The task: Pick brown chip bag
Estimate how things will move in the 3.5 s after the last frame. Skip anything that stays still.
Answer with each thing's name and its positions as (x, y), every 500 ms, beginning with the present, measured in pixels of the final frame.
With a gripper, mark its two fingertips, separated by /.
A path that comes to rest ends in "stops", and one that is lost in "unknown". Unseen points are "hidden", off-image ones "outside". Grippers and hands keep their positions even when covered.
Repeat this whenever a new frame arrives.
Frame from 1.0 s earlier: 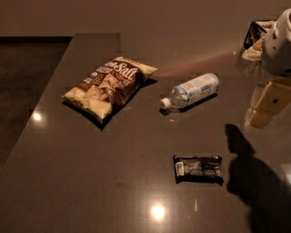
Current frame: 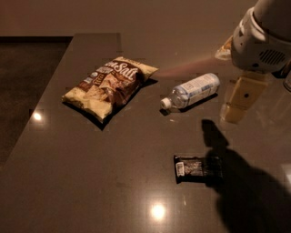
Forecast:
brown chip bag: (110, 87) (110, 87) (110, 87) (109, 87) (106, 86) (104, 80) (102, 70) (100, 61)
robot gripper: (227, 122)/(217, 56) (182, 117)/(169, 56) (134, 108)/(125, 54) (117, 104)/(109, 62) (109, 104)/(103, 77) (107, 94)/(104, 79) (106, 77)/(104, 66) (106, 63)/(104, 54)

